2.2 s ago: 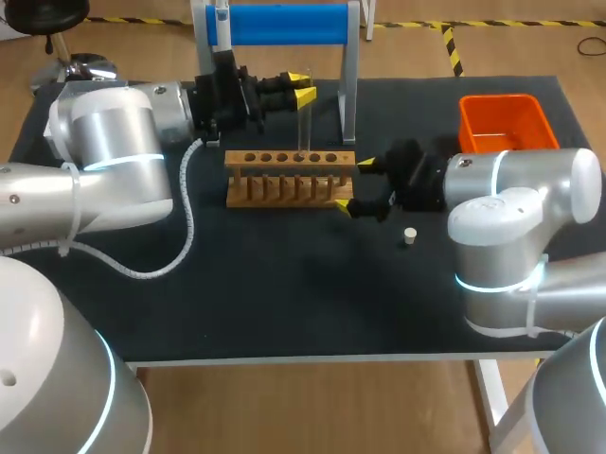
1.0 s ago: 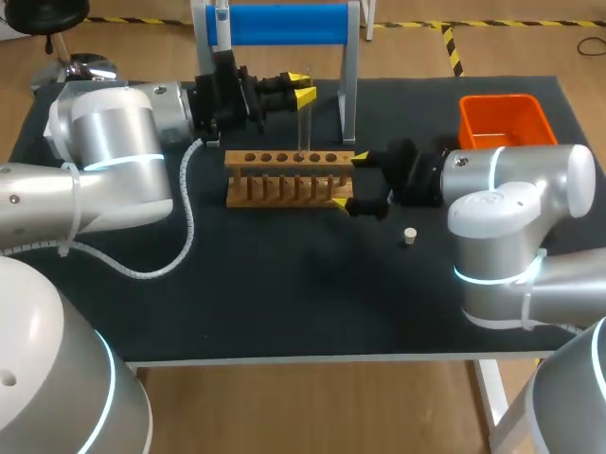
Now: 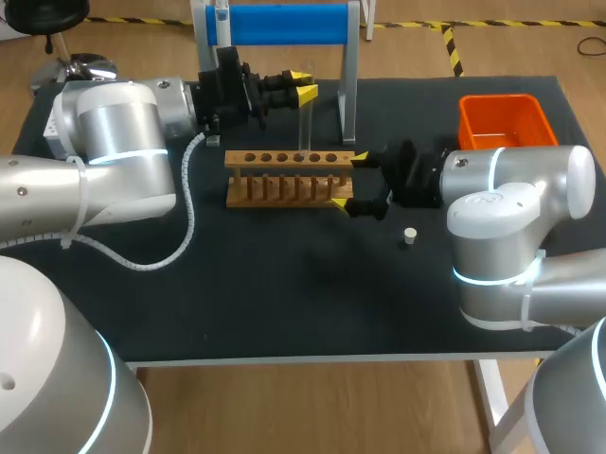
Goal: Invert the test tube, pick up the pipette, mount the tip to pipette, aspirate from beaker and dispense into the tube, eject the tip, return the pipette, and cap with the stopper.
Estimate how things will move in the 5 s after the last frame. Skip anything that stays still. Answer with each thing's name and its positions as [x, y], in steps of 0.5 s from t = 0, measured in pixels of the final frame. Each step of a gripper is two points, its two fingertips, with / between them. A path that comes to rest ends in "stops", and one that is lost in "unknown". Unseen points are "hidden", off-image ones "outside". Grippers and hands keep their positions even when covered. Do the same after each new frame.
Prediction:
clear glass test tube: [306, 111] [305, 114] [303, 116] [301, 117] [300, 119] [300, 122] [299, 125] [299, 128] [298, 132] [296, 134] [296, 136]
robot's left gripper: [315, 79]/[317, 86] [314, 83]/[316, 89] [312, 86]/[315, 92] [310, 86]/[312, 93] [309, 89]/[311, 95] [307, 93]/[310, 99] [306, 98]/[309, 104] [306, 102]/[308, 108] [303, 106]/[306, 112] [302, 109]/[305, 115] [302, 112]/[305, 118]

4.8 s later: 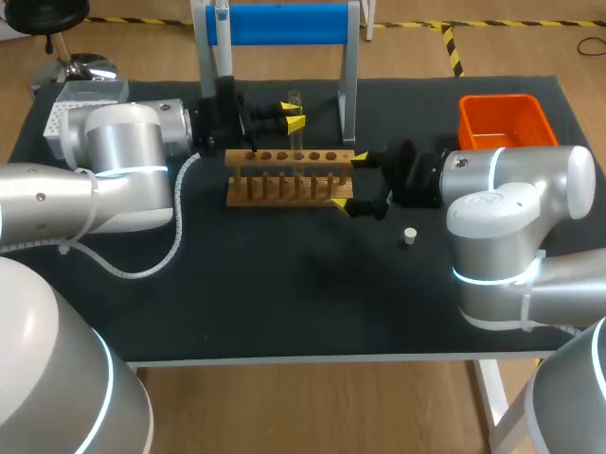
robot's left gripper: [302, 111]/[305, 117] [302, 114]/[304, 120] [301, 116]/[304, 122] [301, 116]/[304, 125] [290, 104]/[302, 131] [240, 111]/[256, 135] [223, 112]/[240, 137] [179, 115]/[203, 138] [63, 134]/[100, 148] [29, 136]/[70, 149] [34, 127]/[75, 140]

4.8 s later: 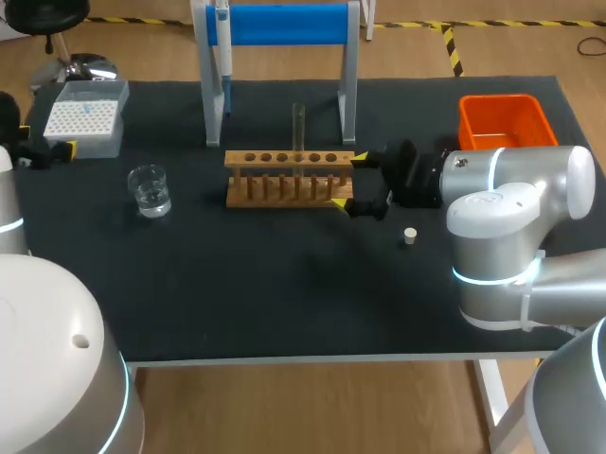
robot's left gripper: [31, 132]/[73, 145] [36, 124]/[77, 135] [41, 120]/[82, 128] [46, 115]/[87, 121] [54, 110]/[94, 117] [61, 106]/[100, 112] [67, 104]/[99, 109] [76, 102]/[93, 104] stops

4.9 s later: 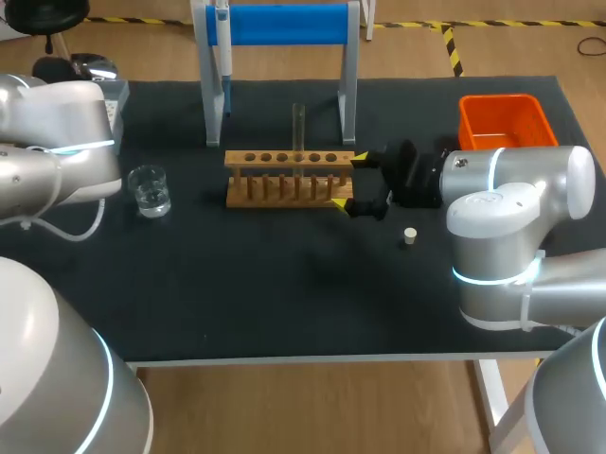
robot's left gripper: [81, 104]/[95, 105] [82, 104]/[93, 105] [85, 105]/[89, 105] [86, 104]/[89, 105] [85, 102]/[88, 103] [83, 97]/[86, 97] [80, 88]/[84, 88] [77, 75]/[80, 75] [113, 67]/[116, 69] [172, 86]/[174, 89] [146, 88]/[148, 90]

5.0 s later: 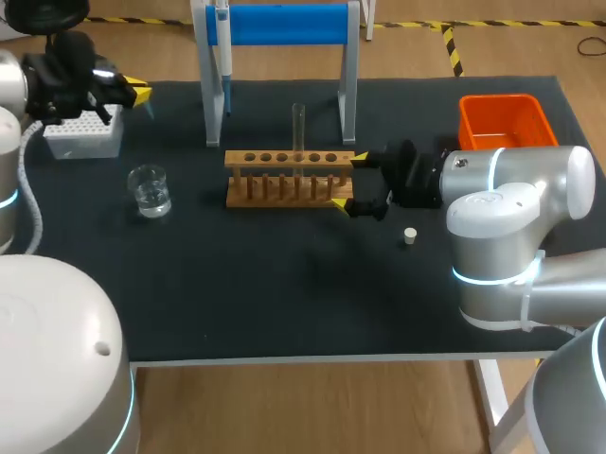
blue pipette tip: [147, 103] [189, 120] [238, 141] [283, 158] [294, 161] stops
robot's left gripper: [146, 88]/[148, 90] [177, 99]/[178, 101] [245, 126]/[246, 129] [292, 144]/[293, 146] [303, 143]/[304, 146] stops
robot's right gripper: [332, 201]/[348, 166] [332, 201]/[348, 166] [332, 201]/[348, 166] [332, 201]/[348, 166] [332, 201]/[348, 166] [348, 208]/[361, 170] [379, 218]/[381, 176] [399, 222]/[393, 180] [368, 210]/[363, 169] [336, 199]/[333, 160] [312, 180]/[309, 150]

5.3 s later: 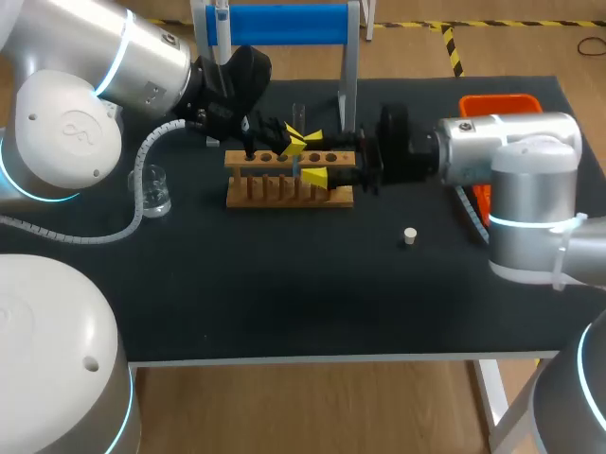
blue pipette tip: [294, 162] [294, 162] [294, 162] [295, 162] [310, 165] [354, 175] [421, 190] [456, 201] [460, 204] stops
robot's left gripper: [303, 144]/[304, 146] [303, 144]/[304, 146] [303, 144]/[304, 146] [303, 144]/[304, 147] [300, 137]/[306, 153] [297, 127]/[310, 164] [297, 127]/[310, 164] [297, 127]/[310, 164] [297, 127]/[310, 164] [296, 127]/[310, 163] [226, 109]/[251, 138]
robot's right gripper: [298, 173]/[296, 147] [285, 169]/[283, 148] [281, 170]/[279, 153] [280, 163]/[280, 160] [285, 165]/[285, 162] [336, 177]/[336, 175] [405, 192]/[404, 190] [441, 205]/[441, 203] [443, 210]/[442, 207] stops

